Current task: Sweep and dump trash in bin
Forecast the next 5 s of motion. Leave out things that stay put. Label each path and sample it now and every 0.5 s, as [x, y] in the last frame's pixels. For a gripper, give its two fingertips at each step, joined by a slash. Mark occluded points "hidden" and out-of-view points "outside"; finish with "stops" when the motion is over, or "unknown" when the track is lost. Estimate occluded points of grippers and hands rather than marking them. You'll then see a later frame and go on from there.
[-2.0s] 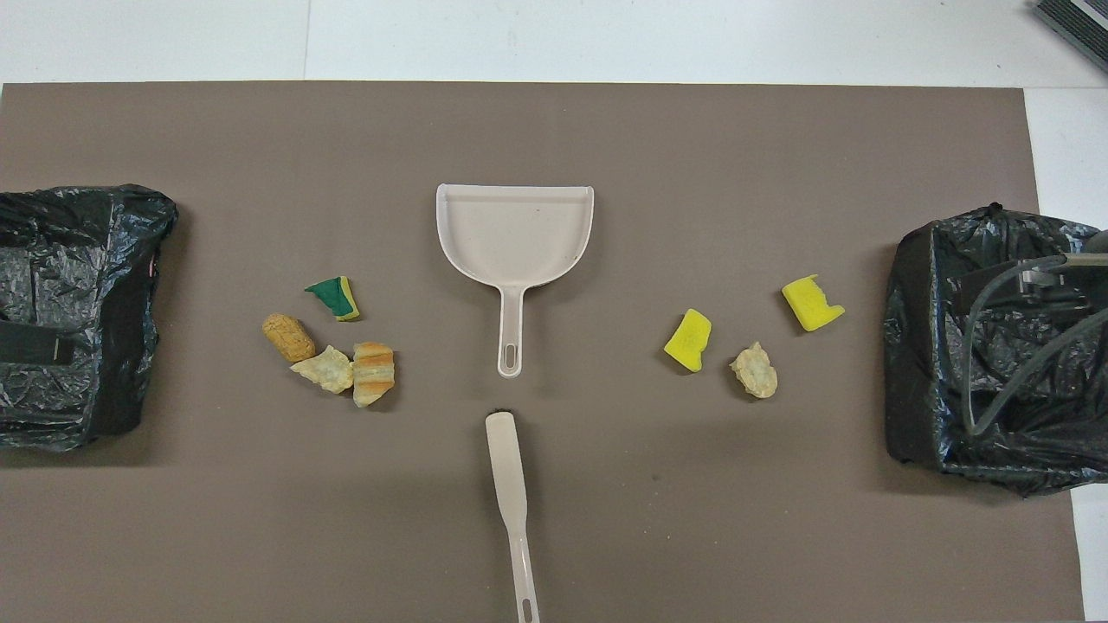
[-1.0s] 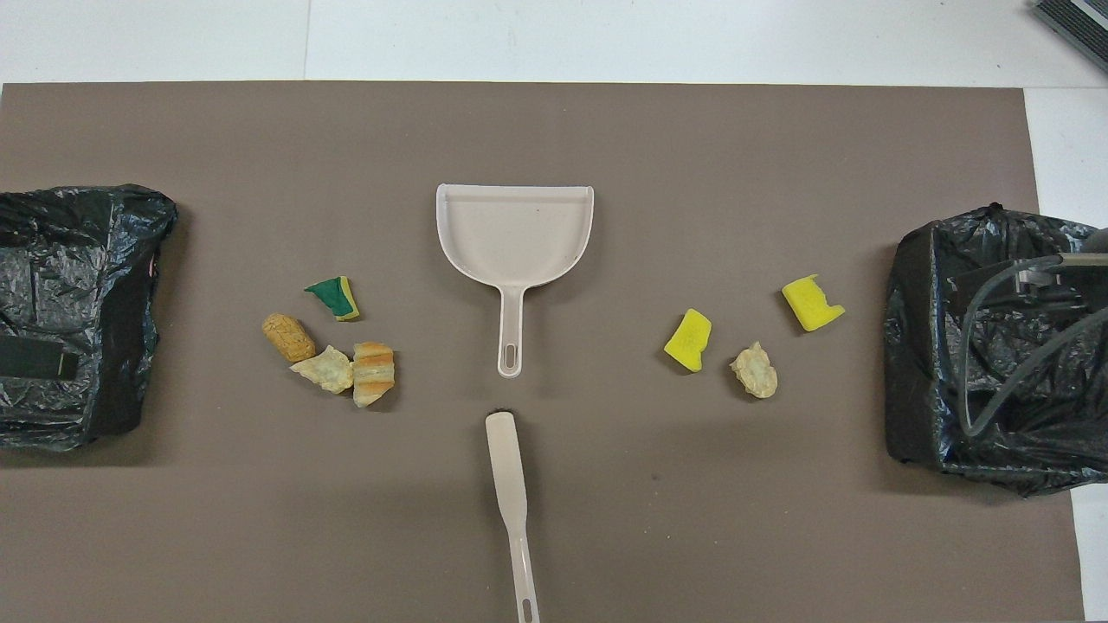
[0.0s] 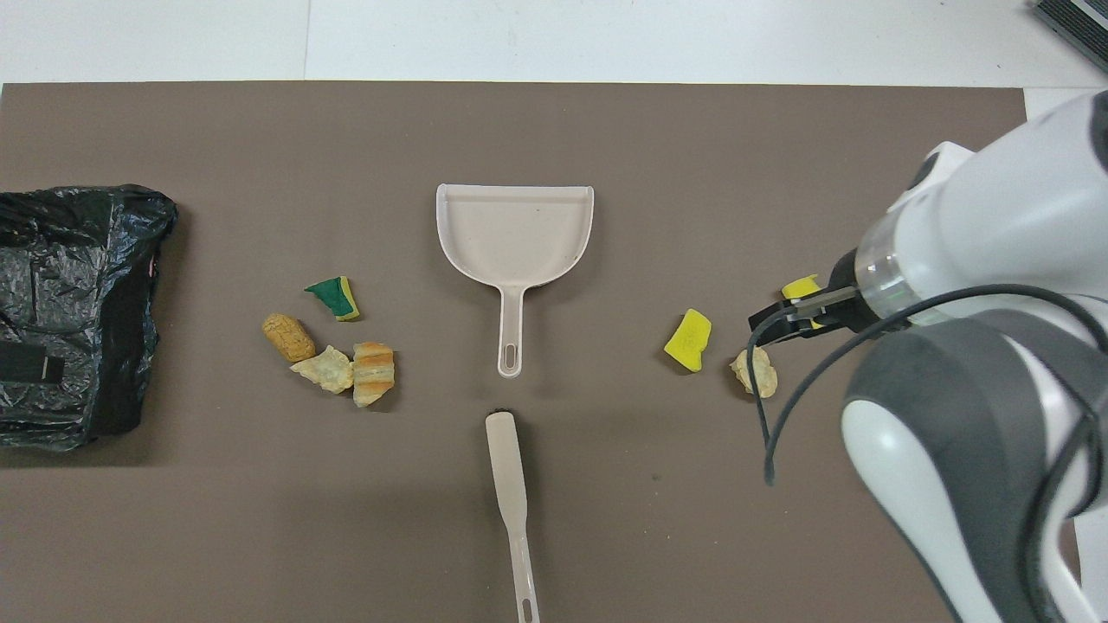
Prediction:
beige dustpan: [514, 253] [514, 253] [514, 253] [514, 253] [514, 253] [514, 253] [514, 253] [514, 253] [507, 250] [523, 216] [589, 211]
robot's left gripper: [50, 370]/outside [50, 370]/outside [50, 370]/outside [50, 370]/outside [50, 371]/outside [50, 371]/outside [50, 371]/outside [50, 371]/outside [50, 371]/outside [59, 377]/outside [217, 438]/[111, 436]
robot's right gripper: [819, 315]/[738, 337] [708, 304]/[630, 320] [701, 298]/[626, 306] [730, 297]/[659, 302] [661, 323]/[588, 324] [569, 322]/[500, 325] [535, 323]/[479, 329] [527, 325]/[489, 328] [524, 323]/[502, 325] [545, 295]/[523, 299] [653, 268]/[633, 280]

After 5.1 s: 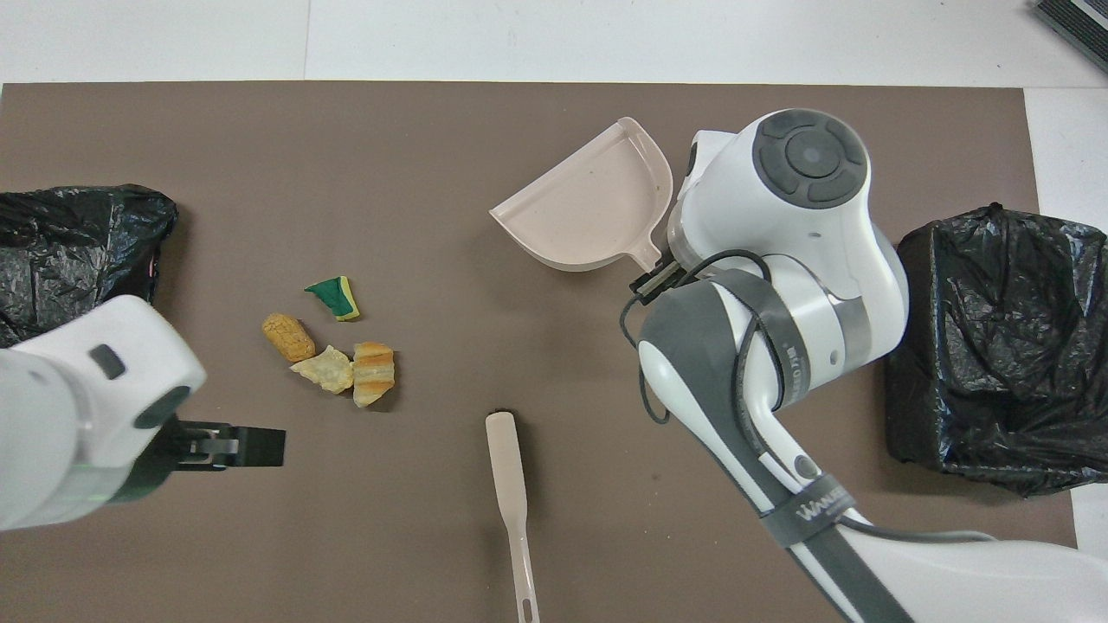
beige dustpan: [601, 211] [638, 247] [644, 280] [645, 296] [646, 308] [637, 312] [607, 317] [570, 328] [555, 339] [557, 348] [548, 353]
beige hand brush: [512, 510] [512, 510] [512, 510] [512, 510] [517, 512] [496, 495] [412, 450] [287, 392] [213, 364] [260, 389] [349, 408]
golden brown nugget: [287, 337] [287, 337] [287, 337] [287, 337] [287, 337] [287, 337] [287, 337] [287, 337] [287, 337] [306, 334] [371, 331]
pale yellow food scrap: [324, 369] [324, 369] [324, 369] [324, 369] [324, 369] [324, 369] [324, 369] [324, 369] [324, 369] [336, 370] [391, 375]
orange striped bread piece: [372, 372] [372, 372] [372, 372] [372, 372] [372, 372] [372, 372] [372, 372] [372, 372] [372, 372] [382, 371] [432, 380]
robot's left gripper: [261, 445]/[158, 444] [468, 494]/[385, 505] [534, 545]/[465, 554] [555, 564]/[488, 569] [542, 577]/[514, 580] [515, 572]/[495, 574] [393, 517]/[370, 519] [238, 436]/[217, 438] [206, 421]/[186, 423] [276, 450]/[257, 453] [366, 465]/[348, 468]
robot's right gripper: [671, 268]/[652, 282] [734, 274]/[723, 294] [739, 285]/[734, 307] [741, 295]/[740, 317] [741, 296]/[741, 319] [734, 295]/[735, 318] [690, 301]/[691, 323] [643, 314]/[645, 336] [644, 319]/[646, 341] [649, 325]/[652, 347] [640, 329]/[643, 351]

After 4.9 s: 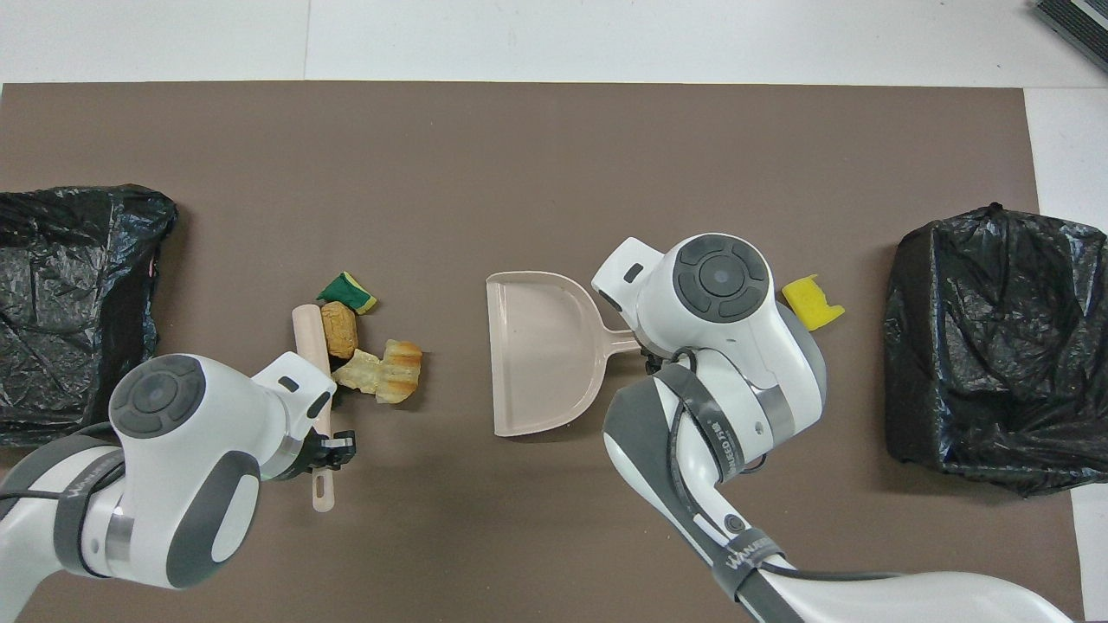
beige dustpan: [554, 351] [535, 356] [530, 356] [530, 356] [529, 356] [528, 355] [515, 352] [511, 350] [524, 333] [533, 326] [547, 330]
beige hand brush: [317, 400] [424, 427] [462, 435] [356, 353] [326, 329] [338, 333] [419, 379] [439, 400] [423, 421] [432, 434] [463, 409]
green and yellow sponge piece: [348, 292] [354, 292] [355, 292] [355, 292] [362, 296] [378, 305] [457, 345] [480, 361] [471, 376] [472, 379] [493, 360]
golden brown nugget: [339, 329] [445, 335] [498, 334] [507, 334] [507, 334] [507, 332] [511, 330] [508, 329] [514, 308] [524, 305] [538, 310]
pale yellow food scrap: [358, 372] [469, 383] [501, 381] [500, 390] [499, 391] [500, 390] [492, 384] [489, 387] [488, 372] [500, 367] [519, 372]
orange striped bread piece: [400, 370] [509, 404] [542, 382] [547, 377] [548, 376] [549, 374] [533, 375] [528, 376] [541, 356] [548, 352] [564, 356]
robot's left gripper: [341, 460]/[322, 464] [448, 488]/[430, 491] [484, 502]/[465, 503] [360, 421]/[340, 422] [274, 356]/[255, 355] [325, 391]/[307, 389] [429, 452]/[411, 448] [438, 469]/[419, 467] [421, 515]/[398, 516] [454, 495]/[432, 497] [487, 474]/[468, 477]
robot's right gripper: [645, 327]/[647, 348] [622, 340]/[623, 362] [619, 341]/[620, 363] [620, 339]/[622, 361] [620, 335]/[622, 356] [620, 334]/[622, 356] [603, 336]/[603, 358] [603, 336]/[603, 358] [624, 314]/[624, 335] [626, 314]/[626, 335] [640, 314]/[642, 335]

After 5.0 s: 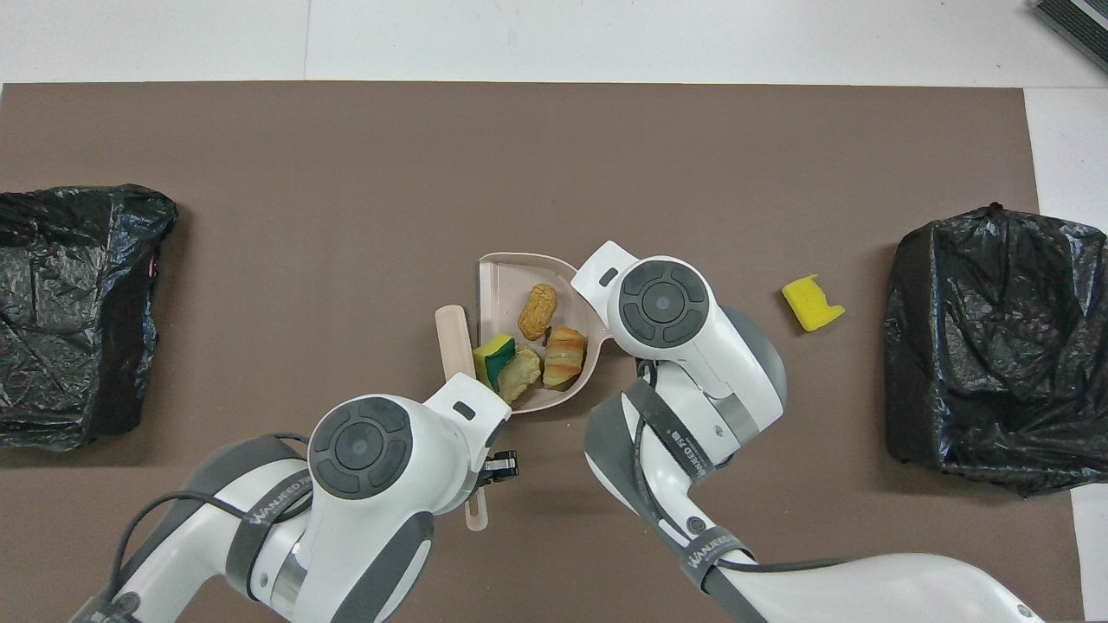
beige dustpan: [547, 331] [547, 331] [547, 331] [547, 331] [542, 331] [546, 311] [553, 306] [565, 302] [707, 285] [871, 260] [1024, 298]
beige hand brush: [464, 408] [477, 425] [467, 490] [447, 527] [477, 486] [471, 450] [446, 453] [432, 463] [497, 483] [523, 490] [533, 494]
green and yellow sponge piece: [493, 360] [500, 361] [489, 381] [485, 388] [491, 375] [500, 349] [509, 342] [522, 340] [666, 325] [820, 300] [978, 337]
golden brown nugget: [538, 310] [538, 310] [537, 308] [537, 308] [530, 308] [533, 279] [538, 271] [550, 268] [686, 248] [847, 222] [1006, 253]
pale yellow food scrap: [519, 372] [525, 370] [527, 372] [528, 372] [523, 372] [536, 349] [545, 343] [558, 340] [706, 325] [861, 304] [1025, 340]
orange striped bread piece: [564, 356] [564, 356] [564, 353] [564, 351] [558, 350] [562, 316] [570, 306] [583, 302] [723, 281] [881, 262] [1047, 295]
robot's left gripper: [487, 475]/[468, 478] [504, 527]/[485, 530] [484, 574]/[464, 577] [455, 607]/[434, 610] [506, 526]/[486, 526] [490, 518]/[469, 519] [461, 509]/[438, 512] [449, 553]/[426, 556] [522, 563]/[501, 564] [544, 557]/[525, 559] [553, 561]/[534, 563]
robot's right gripper: [640, 314]/[642, 335] [641, 314]/[642, 335] [641, 314]/[642, 336] [641, 314]/[642, 336] [634, 313]/[634, 334] [643, 301]/[642, 322] [643, 301]/[641, 323] [695, 278]/[696, 301] [830, 251]/[834, 274] [997, 239]/[998, 263] outside

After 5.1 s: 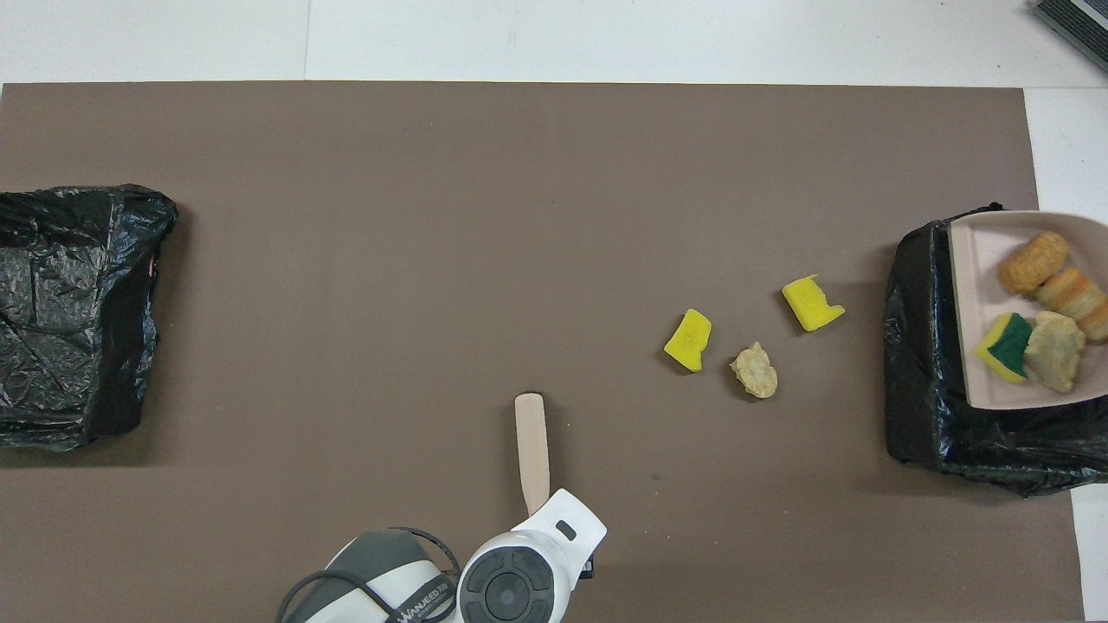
beige dustpan: [1051, 308] [1092, 347] [1101, 352] [1086, 340] [983, 323] [855, 309] [775, 289] [655, 255] [562, 251] [532, 253] [532, 253]
green and yellow sponge piece: [1006, 346] [1005, 386] [972, 402] [977, 410] [978, 414] [978, 414] hidden hidden [978, 414] stops
golden brown nugget: [1034, 261] [1031, 300] [981, 298] [969, 282] [969, 282] [969, 282] hidden hidden [969, 282] stops
pale yellow food scrap: [1054, 350] [1049, 391] [1009, 420] [1015, 441] [1016, 441] [1016, 441] hidden [1016, 441] stops
orange striped bread piece: [1077, 303] [1066, 339] [1019, 364] hidden hidden [1009, 376] hidden [1009, 376] stops
robot's left gripper: [552, 561]/[533, 562] [552, 550]/[518, 553] [527, 446]/[458, 458] [410, 403]/[335, 409] [287, 383]/[213, 383] [169, 368]/[84, 369] [103, 360]/[3, 359] stops
robot's right gripper: outside outside outside outside outside [959, 354]/[945, 377] [794, 353]/[772, 365] [653, 338]/[629, 341] [553, 336]/[530, 336] [549, 323]/[517, 324] [559, 326]/[493, 328]

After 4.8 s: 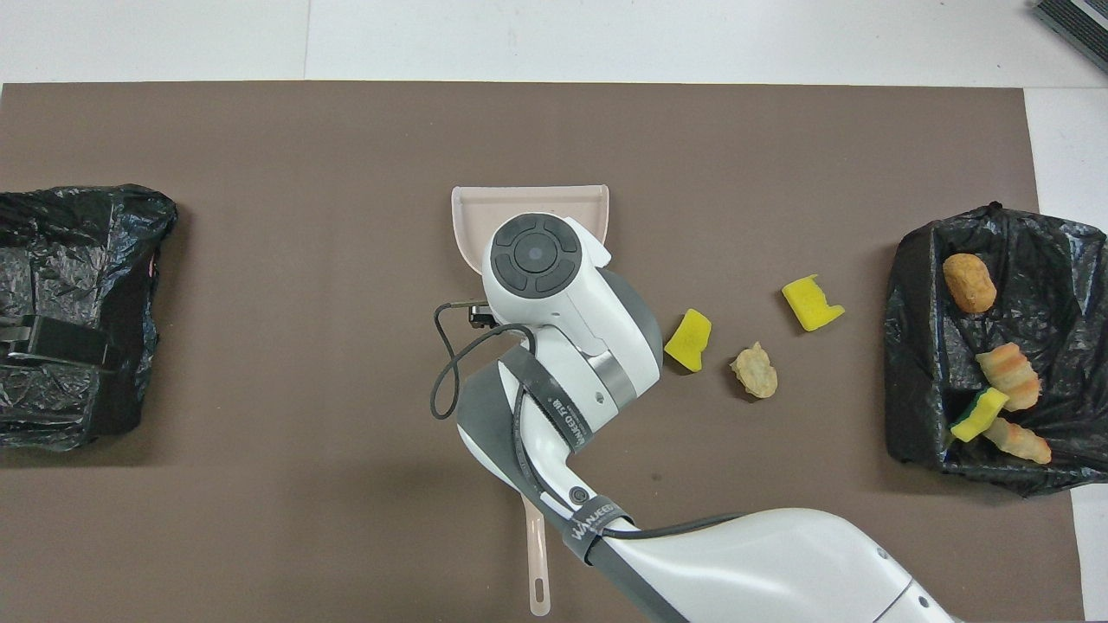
beige hand brush: [533, 495] [533, 495] [533, 495] [533, 495] [535, 494] [551, 488] [599, 466] [659, 429] [826, 367] [877, 355] [862, 356]
robot's left gripper: [108, 358]/[9, 358] [108, 358]/[9, 358] [108, 358]/[9, 358] [108, 358]/[9, 358] [108, 358]/[9, 358] [108, 358]/[9, 358] [132, 343]/[33, 339] [359, 283]/[272, 283] [531, 311]/[459, 313] [557, 327]/[493, 329] [557, 334]/[504, 334]
robot's right gripper: [557, 322]/[499, 323] [562, 351]/[492, 354] [540, 470]/[468, 468] [563, 529]/[496, 524] [556, 546]/[513, 542] [547, 530]/[529, 527] [600, 526]/[580, 521] [697, 458]/[677, 454] [843, 407]/[822, 403] [904, 397]/[883, 398] [871, 400]/[852, 402]

